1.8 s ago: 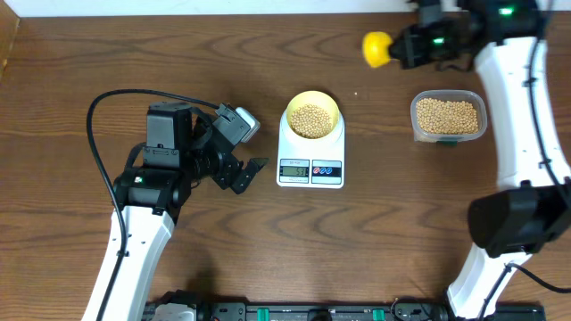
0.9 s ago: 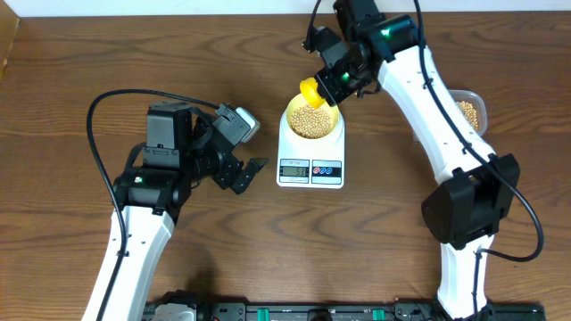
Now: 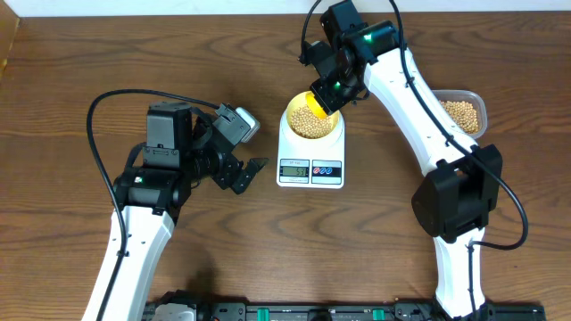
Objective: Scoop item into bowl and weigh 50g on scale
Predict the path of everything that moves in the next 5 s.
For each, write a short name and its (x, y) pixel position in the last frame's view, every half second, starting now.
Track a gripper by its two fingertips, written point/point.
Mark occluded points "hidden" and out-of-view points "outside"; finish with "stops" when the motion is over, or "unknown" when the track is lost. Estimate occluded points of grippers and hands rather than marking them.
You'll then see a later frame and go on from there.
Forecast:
yellow plastic scoop: (318, 104) (318, 108) (309, 111) (303, 115) (316, 105) (317, 102) (315, 101) (316, 103) (317, 104) (317, 102) (320, 99)
robot's right gripper: (323, 103)/(323, 103) (323, 107)/(323, 107) (314, 112)/(314, 112) (309, 116)/(309, 116) (327, 101)/(327, 101) (329, 96)/(329, 96) (329, 99)/(329, 99) (326, 100)/(326, 100) (322, 105)/(322, 105) stops

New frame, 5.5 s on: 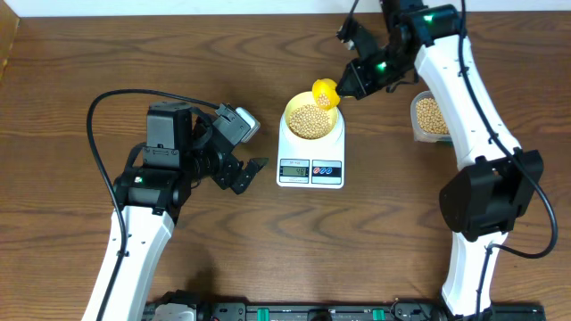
yellow plastic scoop: (328, 94) (328, 94) (323, 103) (320, 104) (319, 103) (319, 101) (319, 99) (319, 97) (317, 96) (315, 98) (313, 102)
robot's right gripper: (339, 91)/(339, 91) (340, 88)/(340, 88) (331, 100)/(331, 100) (330, 101)/(330, 101) (324, 103)/(324, 103) (324, 101)/(324, 101) (330, 97)/(330, 97) (328, 96)/(328, 96) (330, 92)/(330, 92) (325, 96)/(325, 96) (320, 102)/(320, 102)

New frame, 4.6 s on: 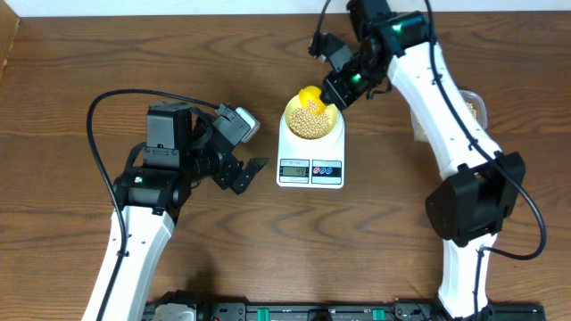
robot's right gripper: (324, 99)/(324, 99) (321, 102)/(321, 102) (335, 90)/(335, 90) (329, 92)/(329, 92) (331, 95)/(331, 95) (327, 97)/(327, 97) stops

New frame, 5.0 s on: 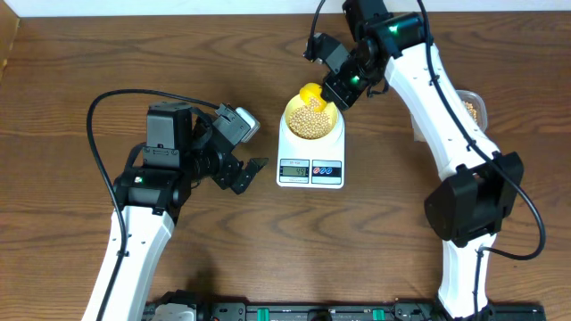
yellow plastic scoop: (315, 97) (315, 96) (314, 95) (314, 94) (318, 93) (318, 96) (323, 92) (327, 88) (334, 83) (332, 84) (353, 86)
robot's right gripper: (324, 97)/(324, 97) (326, 93)/(326, 93) (326, 93)/(326, 93) (321, 95)/(321, 95) (332, 90)/(332, 90) (327, 98)/(327, 98) (326, 98)/(326, 98) (340, 87)/(340, 87) (349, 81)/(349, 81) (354, 78)/(354, 78) (340, 88)/(340, 88)

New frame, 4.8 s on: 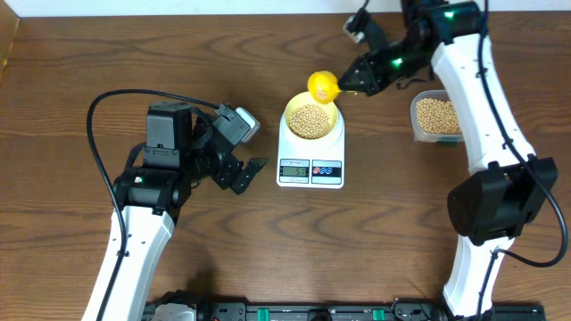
yellow plastic scoop: (327, 87) (390, 83) (448, 90) (460, 99) (433, 89) (348, 83) (314, 91) (315, 106) (317, 108) stops
robot's right gripper: (340, 86)/(340, 86) (379, 86)/(379, 86) (461, 89)/(461, 89) (455, 92)/(455, 92) (427, 82)/(427, 82) (341, 73)/(341, 73) (320, 96)/(320, 96) (326, 104)/(326, 104) (322, 107)/(322, 107) stops

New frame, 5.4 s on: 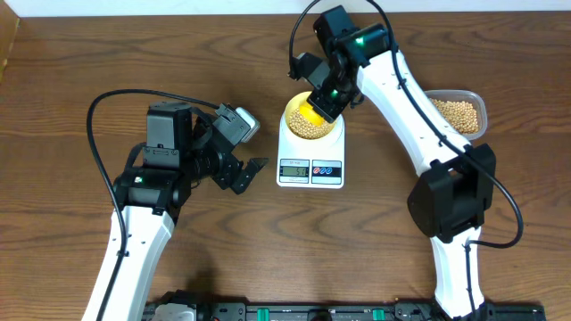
yellow plastic scoop: (312, 112) (312, 113) (311, 113) (307, 114) (311, 104) (313, 101) (310, 93) (337, 71) (377, 71) (412, 86) (448, 100)
robot's right gripper: (319, 111)/(319, 111) (318, 109)/(318, 109) (319, 113)/(319, 113) (314, 114)/(314, 114) (319, 108)/(319, 108) (323, 102)/(323, 102) (322, 91)/(322, 91) (351, 68)/(351, 68) (424, 64)/(424, 64) (468, 92)/(468, 92) (455, 99)/(455, 99)

